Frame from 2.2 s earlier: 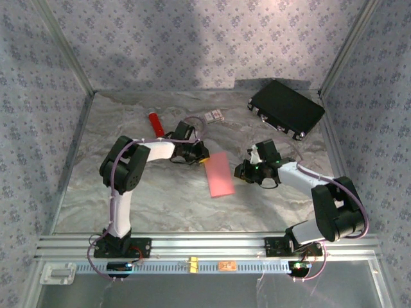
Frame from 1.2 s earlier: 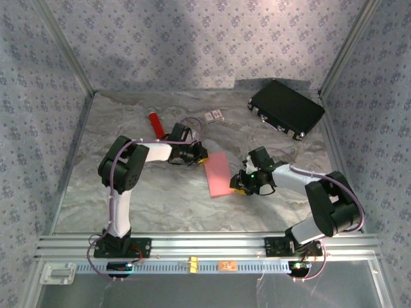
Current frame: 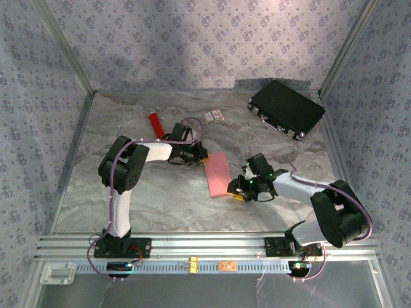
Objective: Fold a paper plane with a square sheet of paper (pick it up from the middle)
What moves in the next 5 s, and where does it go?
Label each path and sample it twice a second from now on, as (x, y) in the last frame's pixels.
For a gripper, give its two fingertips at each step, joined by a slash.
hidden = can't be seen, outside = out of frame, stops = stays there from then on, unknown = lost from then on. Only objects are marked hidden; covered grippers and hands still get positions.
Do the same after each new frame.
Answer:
robot's left gripper: (208, 158)/(208, 158) (208, 158)/(208, 158) (208, 158)/(208, 158) (208, 158)/(208, 158) (208, 158)/(209, 158) (205, 155)/(213, 152) (203, 164)/(210, 162) (209, 174)/(219, 175) (218, 181)/(231, 191) (223, 179)/(234, 192) (223, 181)/(230, 190)
robot's right gripper: (228, 192)/(234, 196) (227, 186)/(232, 190) (225, 176)/(231, 181) (223, 173)/(228, 177) (225, 175)/(227, 176) (228, 175)/(228, 175) (225, 169)/(227, 171) stops

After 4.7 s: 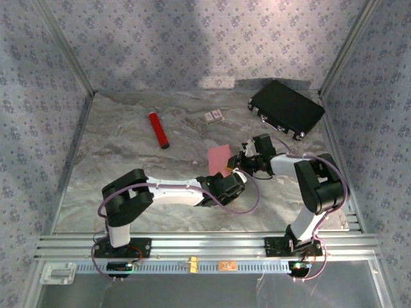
robot's left gripper: (221, 180)/(231, 192) (224, 182)/(229, 188) (223, 182)/(223, 182) (223, 180)/(223, 180) (223, 178)/(225, 179) (224, 177)/(224, 177) (223, 179)/(223, 179) (224, 181)/(224, 181) (226, 179)/(226, 179) stops
robot's right gripper: (225, 167)/(227, 168) (226, 167)/(227, 169) (229, 166)/(232, 169) (234, 171)/(236, 173) (227, 175)/(229, 176) (228, 176)/(229, 176) (230, 181)/(231, 182) (235, 181)/(236, 181) (231, 177)/(233, 178) stops

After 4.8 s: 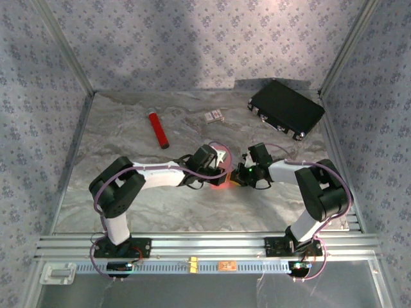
robot's left gripper: (225, 177)/(225, 177) (225, 177)/(225, 177) (225, 176)/(225, 176) (220, 173)/(220, 173) (218, 174)/(218, 174) (216, 175)/(216, 175) stops

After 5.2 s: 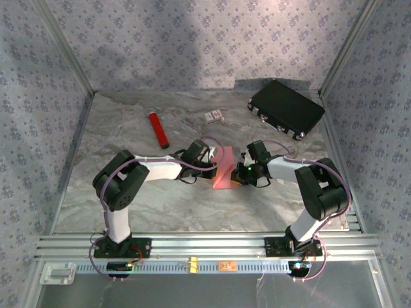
robot's right gripper: (231, 180)/(232, 180) (232, 180)/(232, 180) (232, 180)/(232, 180) (232, 180)/(232, 180) (232, 180)/(233, 180) (232, 180)/(233, 180) (230, 170)/(230, 171) (221, 168)/(222, 169) (220, 170)/(220, 170) (222, 174)/(223, 174) (224, 167)/(225, 167)

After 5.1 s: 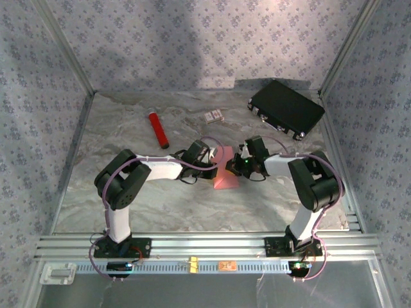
robot's left gripper: (215, 173)/(215, 173) (215, 173)/(215, 173) (216, 173)/(216, 173) (216, 173)/(216, 173) (215, 173)/(215, 173) (216, 173)/(216, 173) (216, 173)/(216, 173) (216, 173)/(216, 173) (216, 173)/(216, 173) (212, 171)/(216, 172) (221, 165)/(221, 165)
robot's right gripper: (225, 169)/(226, 169) (229, 167)/(229, 167) (232, 167)/(232, 167) (234, 161)/(235, 161) (222, 169)/(222, 169) (223, 176)/(223, 176) (220, 178)/(220, 178) (222, 175)/(222, 176) (226, 170)/(226, 171) stops

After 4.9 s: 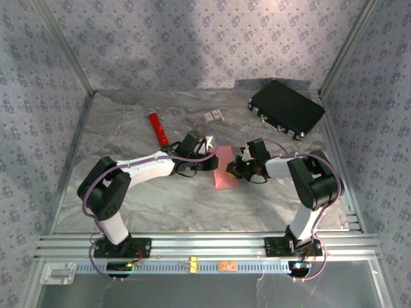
robot's left gripper: (217, 164)/(218, 164) (227, 174)/(227, 174) (225, 178)/(225, 178) (225, 180)/(225, 180) (223, 181)/(223, 181) (221, 183)/(221, 183) (217, 184)/(217, 184) (226, 180)/(226, 180) (221, 187)/(221, 187) (218, 189)/(218, 189) (225, 177)/(225, 177)

